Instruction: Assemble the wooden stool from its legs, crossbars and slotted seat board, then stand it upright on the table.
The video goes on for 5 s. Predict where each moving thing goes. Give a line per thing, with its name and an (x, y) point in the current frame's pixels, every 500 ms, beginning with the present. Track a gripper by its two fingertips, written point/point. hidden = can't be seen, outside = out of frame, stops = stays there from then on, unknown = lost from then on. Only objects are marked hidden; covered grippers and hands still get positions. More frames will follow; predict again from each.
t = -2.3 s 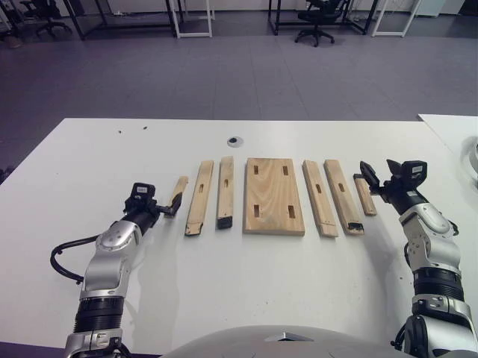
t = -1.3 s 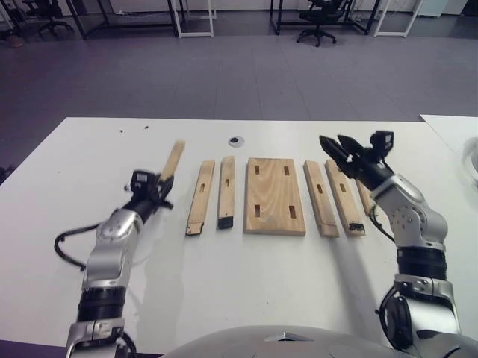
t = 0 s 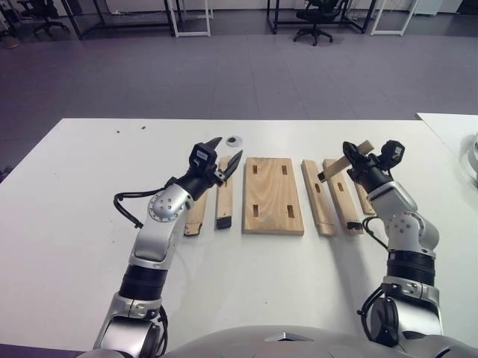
short wooden crossbar: (345, 161) (337, 173) (330, 175) (327, 176) (320, 154) (306, 141) (288, 151) (260, 167) (259, 181) (277, 191) (276, 191)
plain wooden leg: (319, 198) (320, 198) (321, 200) (321, 201) (307, 179) (282, 162) (260, 165) (226, 172) (221, 179) (238, 184) (236, 183)
left gripper: (222, 137)/(243, 150) (216, 138)/(237, 149) (213, 140)/(235, 150) (213, 139)/(235, 149) (240, 133)/(253, 136) (258, 128)/(264, 126) (244, 132)/(252, 131) (209, 143)/(222, 143) (205, 135)/(225, 139) (224, 124)/(250, 131) (208, 178)/(230, 183)
right gripper: (344, 142)/(356, 145) (335, 155)/(346, 158) (318, 165)/(332, 165) (312, 185)/(329, 183) (298, 182)/(316, 175) (277, 171)/(297, 159) (272, 183)/(290, 169) (282, 209)/(293, 194) (297, 213)/(308, 198) (315, 199)/(329, 185) (318, 183)/(333, 171)

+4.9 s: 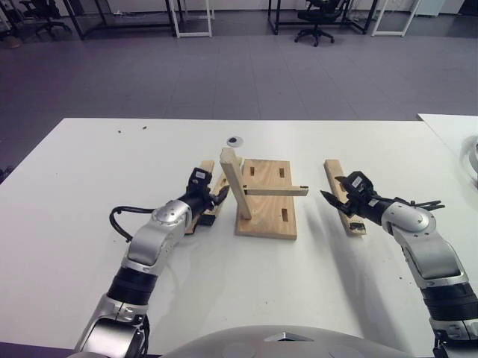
short wooden crossbar: (276, 191) (276, 191) (277, 191) (277, 192) (276, 192) (279, 192) (284, 192) (290, 192) (293, 192) (281, 199) (251, 215)
wooden leg with black end: (221, 191) (240, 154) (258, 117) (282, 101) (325, 168) (340, 192) (336, 187) (331, 183) (330, 182) (318, 196) (283, 231)
slotted wooden seat board: (267, 198) (267, 199) (268, 199) (268, 199) (268, 199) (269, 199) (271, 199) (273, 199) (274, 198) (273, 205) (266, 222)
plain wooden leg: (236, 183) (236, 183) (237, 183) (237, 183) (236, 183) (239, 185) (246, 187) (253, 190) (257, 190) (246, 190) (220, 192)
left gripper: (207, 181)/(229, 186) (218, 156)/(239, 164) (230, 132)/(250, 141) (234, 114)/(256, 126) (212, 127)/(238, 138) (200, 126)/(230, 136) (197, 115)/(230, 123) (193, 104)/(229, 110) (212, 102)/(248, 115) (226, 128)/(257, 150) (212, 187)/(231, 213)
right gripper: (320, 190)/(335, 177) (306, 137)/(320, 130) (291, 84)/(305, 82) (290, 57)/(303, 59) (344, 132)/(356, 135) (356, 161)/(371, 164) (339, 160)/(360, 161) (322, 159)/(349, 158) (321, 132)/(345, 129) (321, 119)/(339, 114) (307, 152)/(322, 143)

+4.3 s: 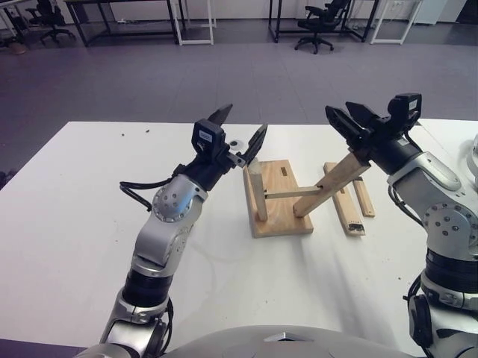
short wooden crossbar: (294, 192) (263, 208) (233, 225) (227, 172) (239, 166) (269, 145) stops
wooden leg with black end: (332, 183) (297, 217) (262, 251) (208, 189) (218, 177) (240, 142) stops
slotted wooden seat board: (276, 198) (269, 215) (262, 233) (264, 217) (266, 214) (272, 207) stops
plain wooden leg: (257, 189) (231, 191) (205, 192) (239, 147) (255, 144) (300, 139) stops
short crossbar with black tip: (364, 196) (364, 195) (364, 195) (365, 193) hidden (365, 188) (369, 157) (328, 122) (239, 113) (175, 147) (175, 166)
left gripper: (232, 104)/(267, 125) (218, 163)/(242, 188) (203, 222)/(216, 251) (207, 184)/(218, 205) (218, 196)/(229, 224) (230, 168)/(243, 190) (235, 143)/(256, 154) (250, 104)/(271, 104) (240, 85)/(252, 80) (167, 128)/(177, 125) (165, 151)/(174, 149)
right gripper: (326, 106)/(346, 102) (312, 139)/(329, 132) (298, 172)/(311, 161) (310, 216)/(316, 198) (297, 190)/(306, 174) (316, 175)/(330, 162) (347, 157)/(363, 151) (326, 138)/(343, 130) (273, 134)/(291, 118) (290, 157)/(308, 141) (298, 170)/(316, 157)

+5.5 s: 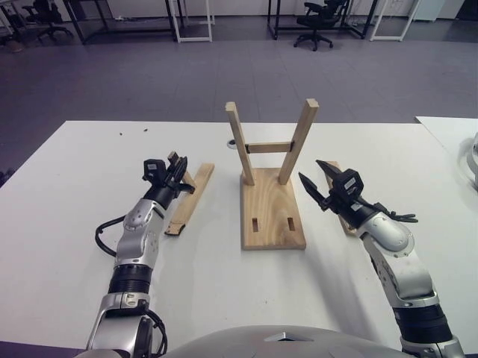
wooden leg with chipped end: (190, 199) (190, 199) (187, 199) (203, 168) (223, 130) (244, 91) (283, 118) (341, 180) (349, 195) (336, 187) (332, 183)
short crossbar with black tip: (181, 172) (186, 173) (184, 174) (188, 151) (195, 121) (202, 92) (250, 112) (312, 166) (316, 185) (297, 189) (290, 191)
left gripper: (177, 157)/(186, 157) (184, 158)/(192, 158) (173, 192)/(188, 194) (182, 179)/(200, 184) (197, 152)/(217, 161) (212, 126)/(234, 137) (231, 139)/(249, 157) (232, 170)/(252, 194) (212, 161)/(240, 186) (209, 157)/(238, 180) (205, 150)/(235, 171)
right gripper: (299, 172)/(316, 160) (299, 172)/(317, 159) (301, 166)/(319, 153) (297, 129)/(313, 120) (290, 85)/(306, 82) (284, 42)/(298, 43) (283, 68)/(297, 70) (354, 141)/(366, 144) (358, 153)/(370, 156) (336, 131)/(354, 130) (354, 106)/(378, 105)

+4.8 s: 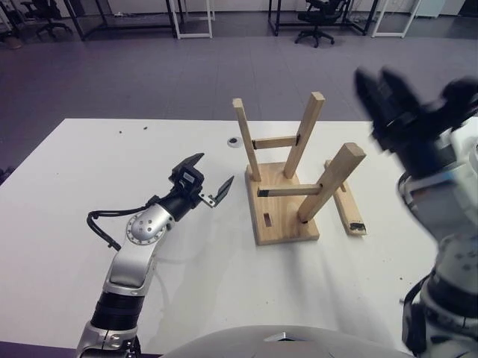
wooden leg with chipped end: (331, 183) (333, 184) (334, 184) (334, 184) (334, 184) (335, 185) (335, 185) (336, 185) (333, 186) (317, 187) (305, 189)
slotted wooden seat board: (280, 202) (280, 202) (280, 202) (280, 202) (280, 202) (280, 202) (280, 202) (280, 202) (279, 202) (270, 200) (264, 199)
wooden leg with black tape patch: (345, 197) (347, 196) (350, 195) (350, 195) (348, 193) (330, 65) (311, 38) (276, 62) (193, 151) (199, 189) (207, 182)
short crossbar with black tip: (289, 191) (291, 191) (291, 192) (291, 192) (291, 192) (291, 192) (291, 192) (292, 192) (290, 192) (275, 190) (264, 189)
left gripper: (204, 154)/(234, 176) (206, 144)/(237, 164) (206, 63)/(244, 67) (227, 77)/(262, 78) (232, 80)/(267, 82) (253, 16)/(276, 16) (251, 0)/(271, 0) (229, 22)/(246, 21) (167, 120)/(178, 116) (172, 164)/(181, 160) (184, 155)/(195, 152)
right gripper: (358, 69)/(384, 69) (349, 160)/(370, 159) (388, 124)/(401, 124) (350, 180)/(368, 179) (342, 196)/(360, 193) (326, 91)/(353, 69) (309, 72)/(338, 42) (307, 91)/(333, 64) (339, 158)/(360, 152) (302, 219)/(318, 203) (296, 216)/(312, 200)

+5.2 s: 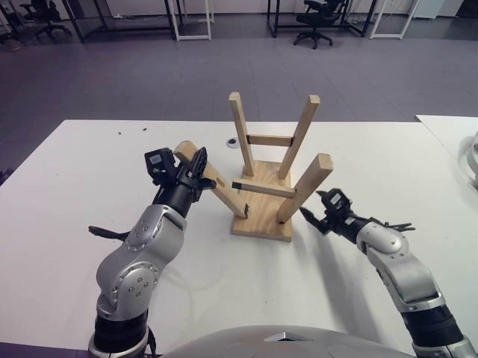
short wooden crossbar: (270, 140) (272, 140) (275, 141) (274, 140) (273, 138) (275, 152) (286, 162) (303, 167) (305, 155) (295, 163) (294, 170)
wooden leg with chipped end: (305, 189) (302, 186) (305, 186) (305, 186) (305, 186) (265, 211) (237, 211) (229, 196) (223, 164) (222, 158) (220, 162)
wooden leg with black end: (242, 134) (244, 134) (246, 135) (245, 133) (244, 132) (249, 138) (267, 143) (294, 145) (300, 146) (288, 179) (286, 189)
slotted wooden seat board: (264, 200) (264, 199) (267, 200) (266, 199) (265, 198) (251, 211) (252, 212) (263, 206) (263, 204) (264, 213) (258, 222)
plain wooden leg: (299, 137) (300, 138) (303, 139) (303, 137) (302, 135) (305, 154) (311, 173) (322, 185) (319, 167) (302, 156) (301, 166)
wooden leg with black tape patch: (212, 180) (227, 175) (232, 175) (231, 175) (230, 175) (205, 176) (203, 164) (224, 150) (232, 142) (232, 178) (230, 184)
short crossbar with black tip: (264, 189) (263, 185) (267, 186) (266, 186) (266, 186) (234, 197) (219, 187) (227, 168) (230, 150) (229, 163) (227, 167)
left gripper: (191, 150)/(205, 148) (211, 145)/(228, 144) (226, 160)/(243, 162) (212, 153)/(230, 158) (198, 145)/(216, 153) (174, 175)/(191, 186) (182, 196)/(199, 209) (168, 199)/(186, 210) (182, 198)/(202, 208) (181, 192)/(198, 209) (181, 216)/(187, 240)
right gripper: (300, 208)/(317, 192) (249, 84)/(282, 61) (252, 172)/(265, 148) (270, 175)/(283, 157) (287, 178)/(301, 165) (272, 206)/(282, 190) (291, 204)/(300, 189) (313, 214)/(326, 202) (317, 219)/(333, 207) (329, 213)/(345, 195) (326, 241)/(332, 216)

